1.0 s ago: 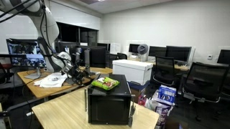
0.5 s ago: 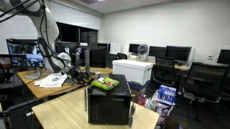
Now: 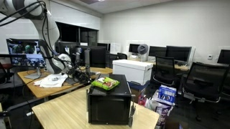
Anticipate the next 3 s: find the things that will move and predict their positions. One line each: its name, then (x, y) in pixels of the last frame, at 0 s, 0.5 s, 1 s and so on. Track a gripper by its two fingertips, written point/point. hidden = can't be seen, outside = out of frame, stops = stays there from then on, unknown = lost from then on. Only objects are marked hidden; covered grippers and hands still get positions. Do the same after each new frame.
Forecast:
gripper: (93, 82)/(93, 82) (94, 82)/(94, 82) (94, 83)/(94, 83) (90, 84)/(90, 84) (86, 88)/(83, 90) (81, 91)/(72, 94) (79, 91)/(69, 94)

